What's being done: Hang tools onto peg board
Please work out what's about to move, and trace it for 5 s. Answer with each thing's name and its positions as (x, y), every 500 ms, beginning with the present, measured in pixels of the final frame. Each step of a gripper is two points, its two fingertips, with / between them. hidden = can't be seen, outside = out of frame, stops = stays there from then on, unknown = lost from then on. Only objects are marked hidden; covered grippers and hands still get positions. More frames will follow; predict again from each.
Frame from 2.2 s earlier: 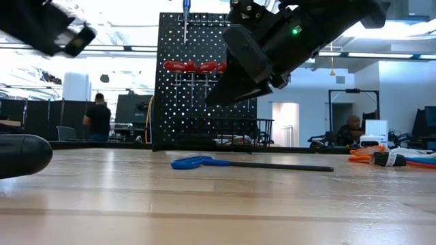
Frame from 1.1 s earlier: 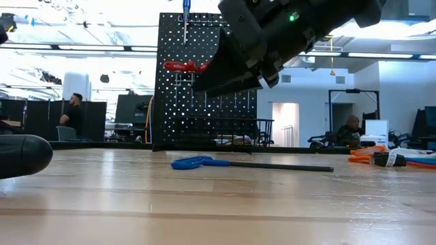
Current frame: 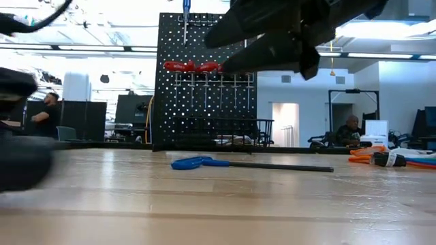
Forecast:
black-handled screwdriver: (20, 163) (114, 8) hidden hidden hidden hidden (200, 3) (200, 6) (199, 11) (198, 14) (198, 15)
robot's left gripper: outside (130, 7)/(129, 5) outside outside outside (104, 36)/(90, 27) (102, 73)/(87, 67) (104, 67)/(90, 62) (107, 65)/(93, 60) (105, 69)/(91, 63) (104, 70)/(91, 64)
robot's right gripper: (207, 43)/(223, 67) (192, 30)/(211, 52) outside/(106, 9) outside outside outside (193, 18)/(193, 18) (193, 26)/(194, 26) (194, 33)/(195, 34) (193, 45)/(194, 45) (197, 47)/(197, 47)

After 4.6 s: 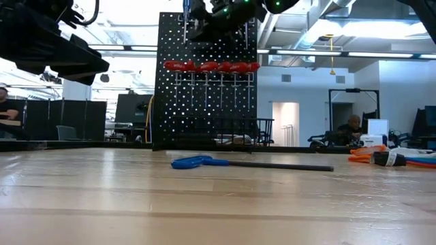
blue T-handle hex key: (248, 164) (248, 164) (248, 164) (248, 164) (248, 164) (248, 164) (248, 164) (248, 164) (245, 165) (233, 153) (228, 83)
robot's left gripper: (105, 69)/(91, 63) (104, 70)/(91, 64) (104, 72)/(90, 66) (104, 72)/(90, 66) (104, 70)/(90, 64) (104, 71)/(90, 66) (98, 70)/(83, 64) (92, 68)/(75, 62) (107, 61)/(95, 56) (117, 58)/(107, 55) (111, 52)/(96, 48)
robot's right gripper: (194, 45)/(195, 45) (197, 47)/(197, 47) (195, 57)/(201, 60) (198, 55)/(204, 58) (190, 29)/(191, 30) (197, 48)/(197, 48) (189, 28)/(189, 28) (181, 43)/(181, 44) (216, 157)/(226, 157) (216, 191)/(217, 190) (197, 72)/(197, 72)

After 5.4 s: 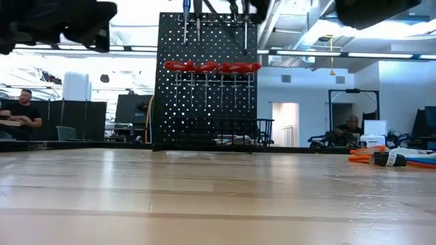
blue T-handle hex key: (210, 7) hidden hidden hidden hidden hidden hidden hidden (208, 22) (211, 23) (221, 23)
robot's left gripper: (114, 15)/(98, 8) outside outside outside outside outside outside (123, 18)/(113, 12) (112, 67)/(101, 63) (111, 69)/(100, 64) (112, 66)/(101, 61)
robot's right gripper: outside outside outside outside outside outside outside outside (198, 27)/(198, 28) (207, 34)/(207, 34) (213, 34)/(214, 35)

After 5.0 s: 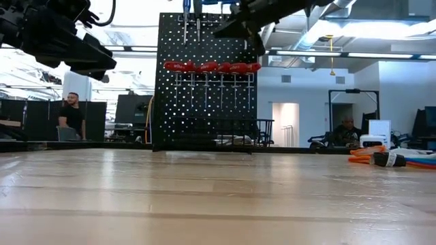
blue T-handle hex key: (221, 23) (219, 31) (215, 31) (216, 34) (216, 33) (218, 36) (218, 36) (219, 36) stops
robot's left gripper: (112, 66)/(101, 61) (113, 64)/(102, 59) (112, 65)/(101, 60) (112, 65)/(101, 60) (113, 65)/(101, 60) (113, 65)/(101, 60) (113, 64)/(102, 59) (113, 63)/(102, 58) (115, 59)/(104, 53) stops
robot's right gripper: (213, 34)/(214, 35) (210, 43)/(211, 44) (206, 40)/(206, 41) (210, 50)/(211, 50) (211, 48)/(211, 49) (214, 56)/(214, 56) (217, 59)/(217, 60) (214, 56)/(214, 57) (220, 63)/(220, 64) (216, 54)/(217, 54) (221, 60)/(221, 61)

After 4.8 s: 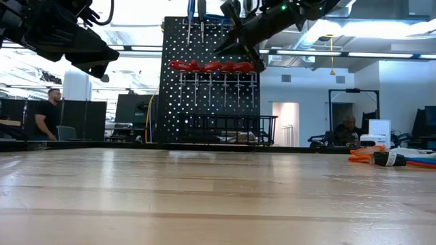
robot's left gripper: (115, 58)/(105, 51) (115, 58)/(105, 51) (115, 58)/(105, 51) (115, 58)/(105, 51) (115, 58)/(105, 51) (115, 58)/(105, 51) (117, 51)/(107, 43) (112, 55)/(101, 48) (110, 53)/(98, 46) stops
robot's right gripper: (218, 57)/(219, 58) (220, 55)/(221, 55) (219, 53)/(219, 53) (222, 63)/(223, 63) (224, 68)/(228, 71) (223, 57)/(235, 65) outside outside (218, 7)/(219, 7) (221, 9)/(221, 9) (223, 10)/(223, 10)

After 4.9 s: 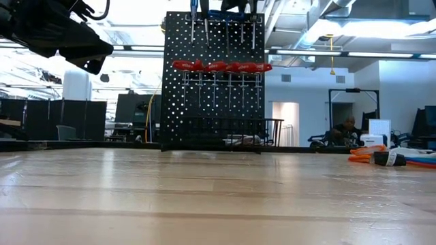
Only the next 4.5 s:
blue T-handle hex key: (227, 35) (227, 35) (227, 35) (227, 35) (227, 35) (227, 35) (226, 32) (223, 28) (223, 24) (224, 17)
robot's left gripper: (110, 52)/(98, 45) (110, 52)/(98, 45) (107, 50)/(95, 42) (107, 51)/(95, 44) (98, 49)/(83, 41) (102, 50)/(89, 43) (100, 52)/(87, 44) (100, 51)/(87, 44) (100, 51)/(87, 44) (103, 53)/(91, 45)
robot's right gripper: (222, 10)/(223, 10) (220, 4)/(220, 4) (223, 7)/(223, 7) (223, 8)/(223, 8) (243, 51)/(250, 46) (222, 52)/(235, 48) (223, 51)/(228, 50) (224, 48)/(225, 48) (222, 45)/(223, 45) (221, 37)/(222, 37)

